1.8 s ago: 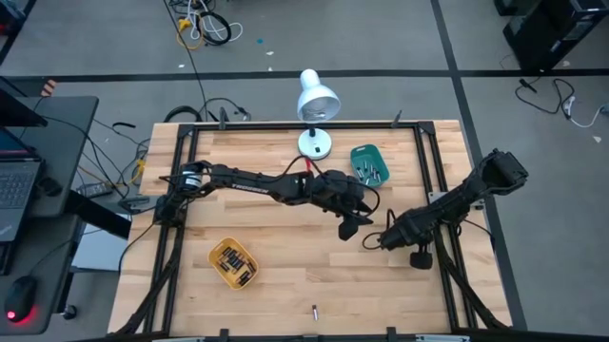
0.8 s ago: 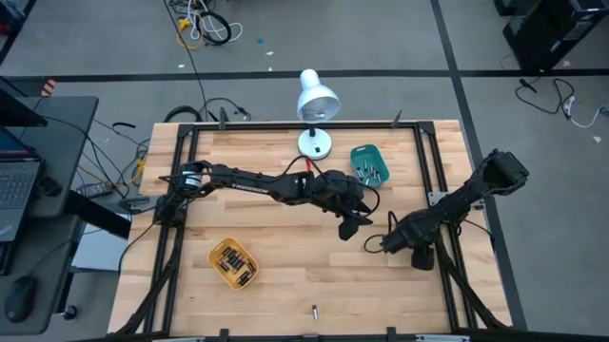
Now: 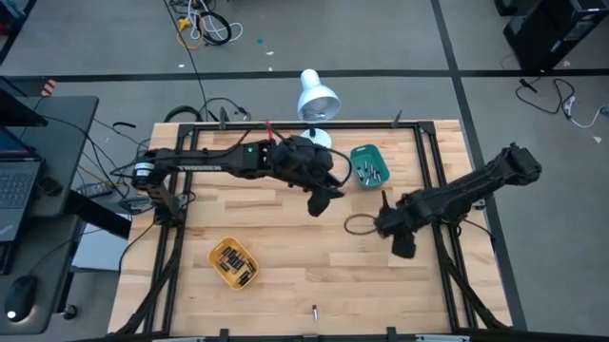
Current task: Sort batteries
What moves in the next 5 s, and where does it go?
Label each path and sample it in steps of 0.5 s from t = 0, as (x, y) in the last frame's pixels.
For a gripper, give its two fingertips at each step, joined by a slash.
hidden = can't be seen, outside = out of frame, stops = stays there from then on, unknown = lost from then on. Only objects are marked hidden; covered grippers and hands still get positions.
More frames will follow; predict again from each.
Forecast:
robot's left gripper: (345, 185)/(346, 195) (330, 229)/(330, 239) (330, 265)/(329, 276) (313, 273)/(311, 284) (311, 287)/(303, 295) (319, 299)/(311, 306) (324, 309)/(314, 315) (321, 314)/(312, 319) (321, 308)/(319, 309) (342, 272)/(341, 274) (355, 217)/(355, 220)
robot's right gripper: (403, 239)/(405, 227) (373, 193)/(378, 183) (370, 177)/(379, 168) (364, 186)/(373, 176) (366, 199)/(370, 194) (368, 204)/(373, 201) (365, 216)/(371, 212) (363, 226)/(369, 222) (365, 233)/(371, 229) (377, 236)/(385, 230) (360, 225)/(367, 221)

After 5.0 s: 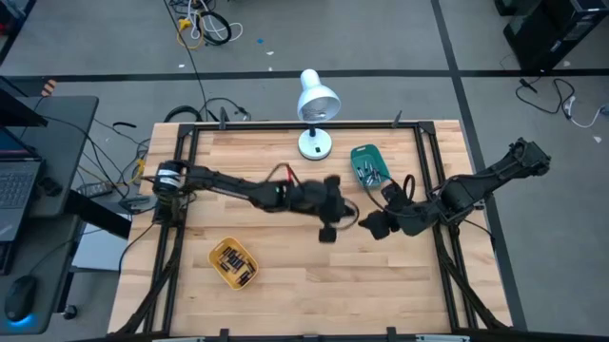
robot's left gripper: (355, 217)/(355, 220) (355, 201)/(354, 204) (351, 197)/(351, 200) (350, 185)/(350, 189) (342, 163)/(346, 173) (318, 165)/(322, 175) (287, 171)/(292, 181) (260, 197)/(263, 204) (241, 247)/(242, 255) (248, 247)/(244, 254) (244, 242)/(241, 248)
robot's right gripper: (360, 225)/(367, 221) (352, 203)/(359, 201) (347, 202)/(350, 201) (347, 191)/(348, 191) (358, 169)/(359, 169) (373, 165)/(375, 164) (369, 169)/(375, 166) (376, 160)/(379, 159) (370, 169)/(373, 168) (357, 174)/(359, 172) (356, 183)/(356, 183)

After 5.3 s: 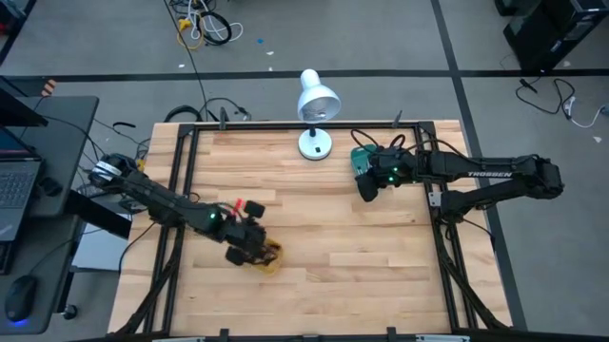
yellow tray of dark batteries: (259, 254) (277, 239) (277, 239) (277, 239) (277, 239) (278, 238) (288, 227) (296, 208) (303, 199) stops
silver battery: hidden hidden hidden hidden (364, 174) (364, 174) (364, 174) (364, 174) (364, 174) (364, 174) (362, 187)
robot's left gripper: (260, 233)/(259, 236) (291, 211)/(291, 213) (308, 182)/(308, 185) (295, 208)/(295, 211) (285, 218)/(282, 227) (281, 213)/(279, 221) (281, 213)/(281, 214) (279, 205)/(280, 205) (285, 201)/(287, 201) stops
robot's right gripper: (356, 179)/(356, 179) (367, 176)/(367, 176) (387, 167)/(388, 167) (389, 156)/(394, 154) (380, 159)/(387, 155) (381, 161)/(388, 156) (383, 160)/(388, 157) (385, 162)/(389, 160) (386, 165)/(390, 163) (381, 171)/(385, 169) (384, 183)/(384, 183)

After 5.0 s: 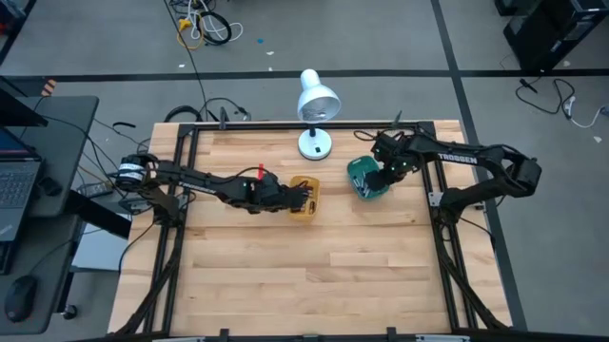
yellow tray of dark batteries: (304, 197) (298, 197) (302, 202) (306, 208) (309, 212) stops
teal tray of silver batteries: (367, 178) (357, 189) (352, 196) (347, 202) (344, 206) stops
silver battery: (362, 187) (351, 198) (346, 202) (341, 207) (338, 210) (339, 211) stops
robot's left gripper: (288, 202)/(289, 201) (284, 200)/(285, 200) (285, 206)/(286, 205) (292, 212)/(293, 212) (293, 219)/(294, 219) (290, 213)/(295, 215) (289, 217)/(295, 218) (294, 209)/(299, 209) (302, 195)/(307, 195) stops
robot's right gripper: (384, 183)/(384, 183) (374, 196)/(374, 196) (361, 204)/(361, 204) (358, 212)/(360, 211) (359, 215)/(361, 215) (359, 216)/(361, 216) (357, 223)/(359, 223) (365, 233)/(368, 232) (373, 217)/(375, 217) (375, 209)/(375, 208) (376, 202)/(376, 201)

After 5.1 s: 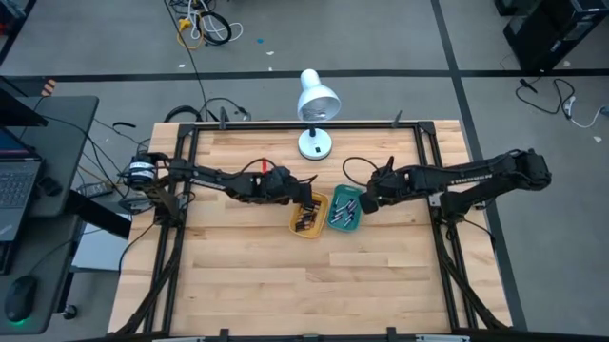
teal tray of silver batteries: (345, 208) (345, 208) (345, 208) (345, 213) (345, 217) (345, 217) (345, 217) (339, 217) stops
silver battery: (343, 212) (343, 212) (343, 212) (341, 216) (341, 219) (342, 219) (342, 219) (338, 220) stops
robot's left gripper: (299, 194)/(304, 194) (287, 181)/(293, 182) (281, 220)/(283, 221) (290, 228)/(290, 228) (296, 230)/(297, 230) (292, 224)/(292, 224) (285, 217)/(285, 217) (284, 212)/(284, 212) (284, 212)/(284, 212) (284, 218)/(284, 218) (286, 231)/(287, 231)
robot's right gripper: (376, 198)/(376, 198) (376, 197)/(376, 197) (366, 190)/(366, 190) (351, 194)/(351, 194) (338, 170)/(338, 170) (355, 175)/(355, 175) (366, 215)/(366, 215) (354, 222)/(354, 222) (356, 215)/(356, 215) (354, 207)/(354, 207) (358, 228)/(358, 228)

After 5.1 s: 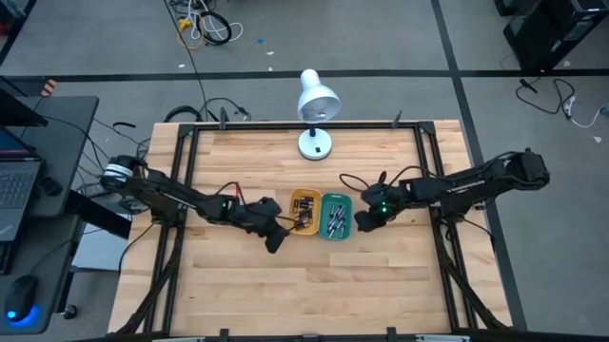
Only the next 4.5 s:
robot's left gripper: (289, 233)/(289, 233) (294, 244)/(295, 244) (298, 247)/(298, 247) (299, 234)/(299, 234) (288, 198)/(288, 198) (272, 171)/(272, 171) (257, 153)/(257, 153) (247, 172)/(247, 172) (243, 188)/(243, 189) (246, 193)/(246, 193)
robot's right gripper: (358, 230)/(358, 230) (353, 227)/(353, 227) (351, 211)/(351, 211) (351, 198)/(351, 198) (362, 175)/(362, 175) (374, 160)/(374, 160) (391, 153)/(391, 153) (408, 161)/(408, 161) (395, 178)/(395, 178) (391, 182)/(391, 182)

